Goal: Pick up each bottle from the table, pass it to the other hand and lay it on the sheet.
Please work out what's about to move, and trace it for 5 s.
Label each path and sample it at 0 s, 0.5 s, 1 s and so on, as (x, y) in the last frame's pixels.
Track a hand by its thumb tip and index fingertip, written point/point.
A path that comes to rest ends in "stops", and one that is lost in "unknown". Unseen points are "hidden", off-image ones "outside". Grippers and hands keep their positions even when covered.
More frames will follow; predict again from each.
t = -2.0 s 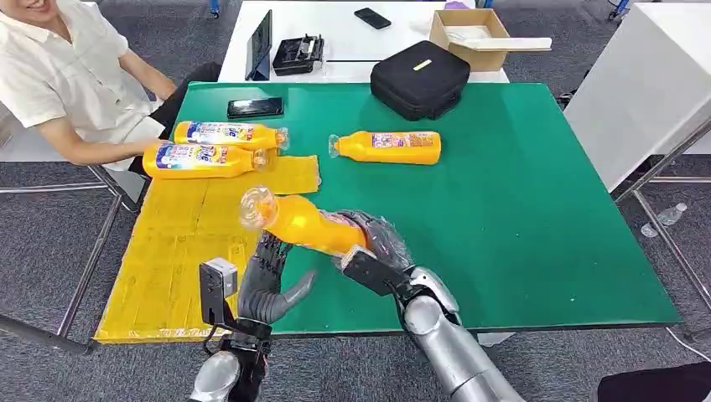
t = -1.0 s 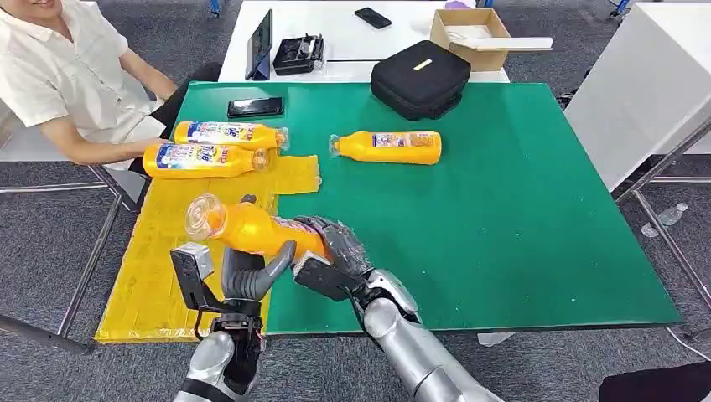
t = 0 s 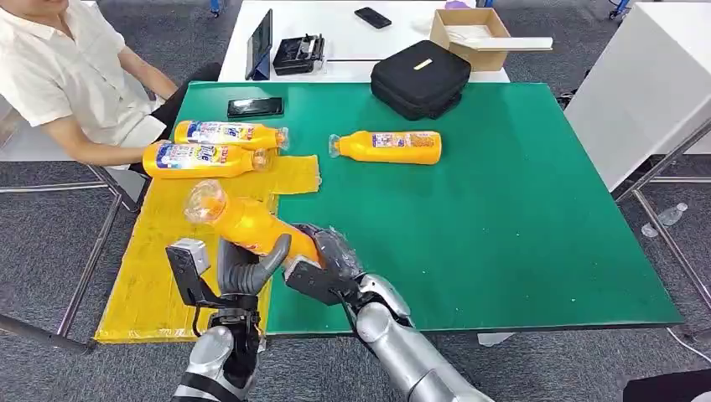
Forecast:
orange detergent bottle: (256, 229) (253, 214) (251, 199) (237, 219) (223, 238) (212, 254) (214, 250) stops
orange detergent bottle: (389, 147) (389, 147) (389, 147) (389, 147) (389, 147) (389, 147) (389, 147) (389, 147) (391, 159) (395, 192) (399, 224)
left robot hand: (286, 237)/(244, 202) (279, 228)/(242, 187) (273, 220)/(240, 172) (262, 239)/(241, 190) (251, 258)/(242, 207) (243, 273)/(244, 221) (246, 274)/(251, 221) (249, 275)/(258, 221) (258, 277)/(261, 217) (276, 281)/(257, 208) (295, 285)/(252, 198)
right robot hand: (286, 264)/(288, 225) (298, 266)/(314, 214) (311, 268)/(341, 203) (326, 264)/(363, 197) (340, 260)/(385, 191) (352, 257)/(402, 187) (354, 258)/(401, 190) (355, 259)/(400, 193) (362, 259)/(408, 194) (379, 256)/(428, 193) (395, 253)/(448, 193)
person's right hand: (159, 147)/(167, 154) (159, 147)/(167, 155) (159, 148)/(167, 155) (159, 148)/(167, 155) (160, 148)/(167, 155) (161, 147)/(167, 154) (164, 143)/(171, 149) (168, 139)/(175, 144) (196, 148)/(201, 156) (261, 178)/(258, 193) (326, 207)/(315, 231)

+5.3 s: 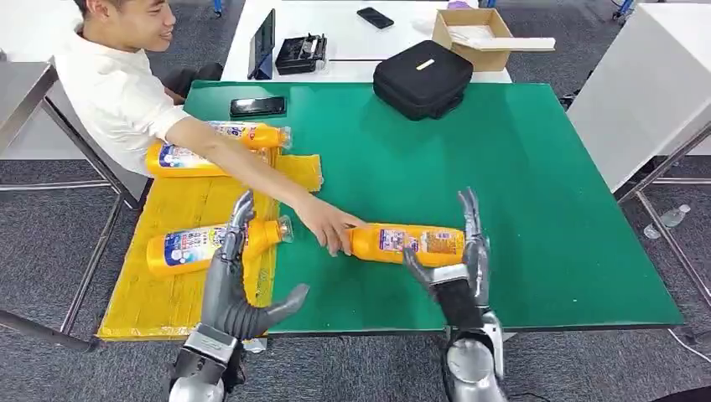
orange detergent bottle: (216, 245) (211, 226) (207, 206) (207, 198) (207, 194) stops
left robot hand: (306, 288)/(250, 192) (279, 283)/(224, 209) (252, 278)/(197, 225) (259, 277)/(204, 221) (275, 278)/(218, 210) (291, 279)/(233, 200) (298, 276)/(241, 194) (307, 278)/(252, 191) (307, 276)/(251, 191) (304, 273)/(248, 188) (302, 272)/(247, 187)
right robot hand: (405, 251)/(460, 192) (415, 244)/(473, 191) (425, 238)/(486, 189) (429, 244)/(479, 194) (433, 254)/(466, 200) (430, 262)/(447, 204) (409, 265)/(422, 214) (398, 270)/(408, 217) (394, 262)/(404, 208) (397, 259)/(408, 204) (404, 251)/(412, 212)
person's right hand: (366, 224)/(349, 253) (307, 214)/(296, 239) (248, 204)/(244, 225) (224, 172)/(222, 184) (207, 135)/(209, 137) (194, 105)/(198, 99) (190, 110)/(194, 104) (188, 115)/(191, 110) stops

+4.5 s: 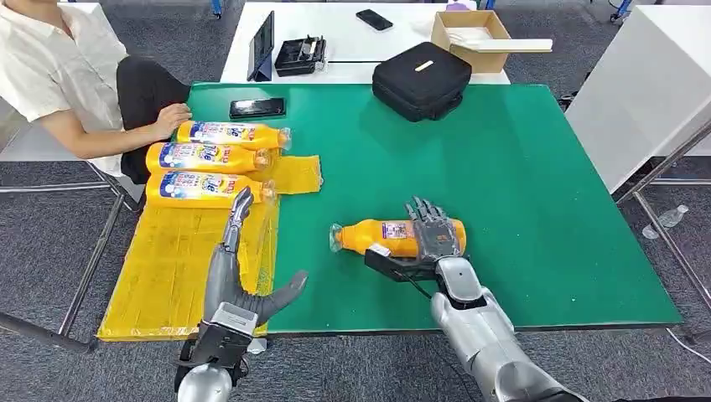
orange detergent bottle: (401, 238) (403, 232) (407, 230) (409, 220) (386, 220) (355, 217) (309, 219) (275, 231) (268, 236) (267, 240) (265, 243)
left robot hand: (304, 273)/(248, 188) (302, 272)/(247, 187) (303, 273)/(247, 187) (301, 272)/(247, 189) (305, 273)/(259, 199) (308, 272)/(267, 207) (307, 269)/(264, 211) (303, 269)/(257, 217) (299, 271)/(257, 219) (295, 264)/(261, 217) (292, 258)/(264, 215)
right robot hand: (397, 259)/(408, 204) (404, 251)/(412, 212) (410, 248)/(414, 211) (419, 241)/(427, 207) (399, 247)/(406, 207) (372, 248)/(377, 204) (335, 248)/(334, 202) (308, 256)/(302, 208) (301, 261)/(294, 214) (297, 266)/(291, 220) (292, 271)/(288, 226)
person's right hand: (188, 117)/(191, 111) (189, 118)/(192, 112) (191, 120)/(194, 114) (191, 120)/(194, 114) (189, 118)/(192, 112) (188, 117)/(191, 111) (193, 102)/(198, 103) (208, 75)/(218, 84) (221, 66)/(233, 74) stops

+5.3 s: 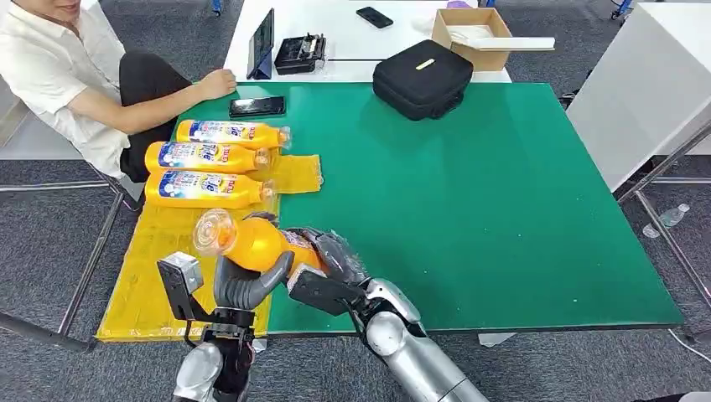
orange detergent bottle: (264, 245) (260, 245) (244, 239) (219, 236) (200, 241) (204, 255) (221, 274) (226, 270) (229, 260) (234, 257) (239, 259)
left robot hand: (290, 254)/(267, 214) (288, 252)/(261, 212) (272, 242)/(240, 204) (254, 238)/(220, 198) (239, 257)/(220, 207) (236, 282)/(237, 231) (243, 303)/(259, 261) (249, 300)/(270, 253) (258, 292)/(271, 238) (277, 289)/(288, 230) (304, 289)/(317, 227)
right robot hand: (289, 274)/(287, 230) (280, 281)/(284, 213) (295, 272)/(315, 195) (339, 263)/(377, 193) (386, 246)/(442, 184) (418, 227)/(488, 173) (443, 215)/(522, 168) (455, 221)/(537, 178) (455, 224)/(533, 182) (457, 227)/(535, 187) (461, 231)/(540, 191)

